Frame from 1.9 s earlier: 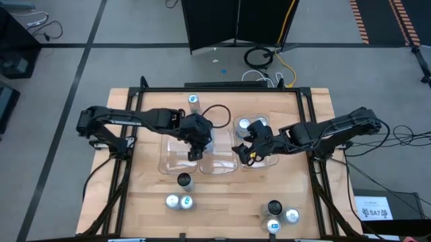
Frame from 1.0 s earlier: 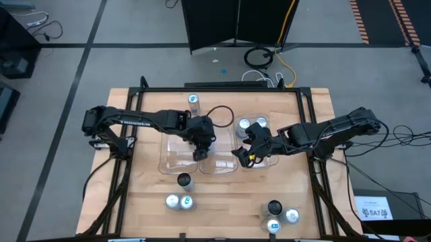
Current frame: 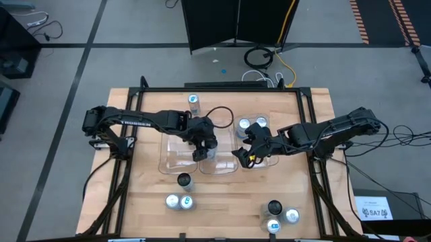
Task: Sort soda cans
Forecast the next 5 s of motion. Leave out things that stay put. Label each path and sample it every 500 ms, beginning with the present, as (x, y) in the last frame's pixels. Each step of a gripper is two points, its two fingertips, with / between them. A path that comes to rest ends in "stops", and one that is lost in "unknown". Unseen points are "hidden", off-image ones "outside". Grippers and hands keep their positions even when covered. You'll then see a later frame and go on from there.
robot's left gripper: (205, 137)/(208, 150) (198, 140)/(200, 152) (198, 129)/(198, 143) (181, 116)/(182, 131) (172, 114)/(175, 127) (165, 114)/(169, 125) (163, 116)/(167, 128) (163, 117)/(167, 128) (163, 117)/(167, 128) (165, 114)/(169, 124) (178, 103)/(185, 114)
robot's right gripper: (232, 152)/(243, 141) (232, 152)/(243, 141) (230, 148)/(242, 138) (218, 126)/(231, 116) (202, 100)/(213, 90) (188, 91)/(200, 85) (191, 99)/(202, 92) (189, 101)/(200, 93) (191, 99)/(201, 90) (201, 103)/(211, 93) (225, 105)/(237, 93)

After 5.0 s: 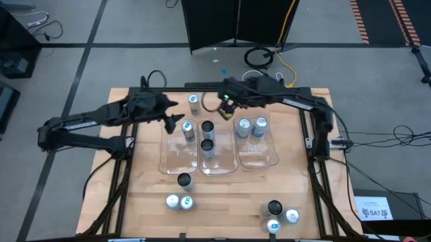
slim silver can with blue tab: (194, 104) (194, 104) (194, 104) (194, 104) (194, 104) (193, 105) (188, 104) (172, 101) (160, 121) (168, 129) hidden
robot's left gripper: (178, 103)/(185, 114) (183, 83)/(194, 89) (190, 89)/(200, 95) (189, 92)/(199, 97) (189, 93)/(199, 99) (188, 98)/(197, 103) (185, 96)/(193, 100) (160, 93)/(168, 98) (153, 118)/(161, 124) (164, 125)/(172, 132) (170, 127)/(177, 135)
robot's right gripper: (225, 105)/(237, 93) (242, 115)/(256, 104) (242, 132)/(258, 123) (243, 138)/(258, 130) (243, 138)/(258, 130) (243, 138)/(258, 130) (243, 138)/(258, 130) (243, 138)/(258, 130) (241, 138)/(257, 130) (236, 139)/(251, 133) (231, 141)/(246, 135)

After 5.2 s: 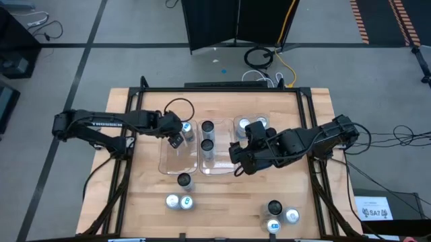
silver can with black top: (186, 182) (186, 182) (186, 182) (186, 182) (186, 182) (186, 182) hidden hidden hidden hidden (215, 172)
robot's left gripper: (170, 128)/(177, 135) (170, 129)/(179, 136) (168, 129)/(180, 137) (160, 126)/(174, 134) (168, 143)/(182, 150) (176, 167)/(190, 174) (177, 173)/(192, 180) (176, 176)/(192, 183) (182, 177)/(193, 182) (185, 178)/(196, 183) (205, 162)/(215, 169)
robot's right gripper: (231, 143)/(246, 136) (232, 146)/(246, 137) (232, 148)/(246, 137) (232, 151)/(245, 138) (242, 153)/(254, 140) (263, 153)/(276, 142) (263, 153)/(275, 143) (264, 157)/(276, 146) (266, 161)/(277, 149) (267, 164)/(277, 152) (267, 164)/(277, 152)

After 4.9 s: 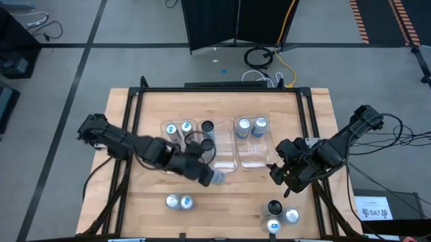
silver can with black top: (214, 175) (220, 152) (225, 128) (227, 121) (226, 125) (224, 126) stops
robot's left gripper: (203, 166)/(213, 173) (217, 124)/(224, 131) (221, 106)/(226, 115) (225, 111)/(227, 123) (225, 116)/(226, 128) (225, 121)/(226, 133) (221, 121)/(225, 132) (222, 121)/(225, 132) (221, 119)/(226, 133) (206, 117)/(215, 131) (197, 145)/(206, 163)
robot's right gripper: (267, 164)/(277, 152) (266, 163)/(278, 152) (266, 156)/(279, 148) (268, 152)/(282, 146) (269, 151)/(283, 146) (268, 151)/(282, 146) (268, 151)/(282, 146) (268, 151)/(282, 147) (267, 152)/(281, 147) (267, 154)/(280, 147) (263, 158)/(275, 150)

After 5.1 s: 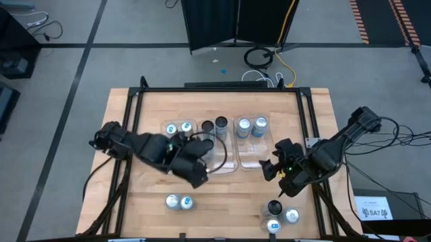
slim silver can with blue tab: (188, 202) (188, 202) (188, 202) (188, 202) hidden hidden hidden hidden (175, 146) hidden hidden
robot's left gripper: (196, 149)/(206, 167) (163, 169)/(173, 187) (174, 190)/(174, 212) (190, 196)/(188, 216) (192, 195)/(192, 214) (190, 200)/(191, 212) (198, 193)/(198, 206) (177, 146)/(180, 159) (172, 139)/(177, 148) (171, 133)/(178, 141) (169, 134)/(176, 142)
robot's right gripper: (260, 160)/(273, 152) (230, 180)/(239, 170) (226, 185)/(236, 176) (229, 191)/(238, 180) (231, 195)/(239, 182) stops

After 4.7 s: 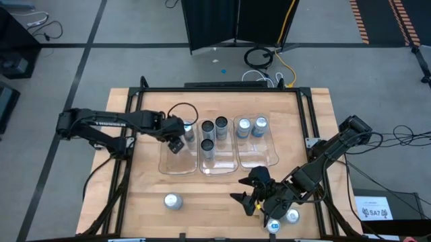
wide can with silver top: (174, 202) (174, 202) (174, 202) (174, 202) (174, 202) (174, 202) (174, 202) (174, 202) (189, 197) (200, 195) (209, 194)
robot's left gripper: (170, 134)/(177, 141) (170, 134)/(177, 142) (170, 135)/(179, 144) (175, 132)/(185, 142) (166, 156)/(174, 166) (151, 196)/(155, 212) (153, 200)/(159, 216) (166, 201)/(168, 213) (178, 201)/(179, 209) (196, 194)/(197, 202) (212, 190)/(213, 198)
robot's right gripper: (230, 194)/(238, 181) (230, 194)/(238, 181) (230, 194)/(238, 181) (230, 194)/(238, 181) (231, 198)/(239, 185) (230, 203)/(238, 191) (228, 204)/(236, 193) (227, 205)/(236, 194) (228, 208)/(236, 197) (228, 208)/(236, 196) (230, 212)/(238, 199)

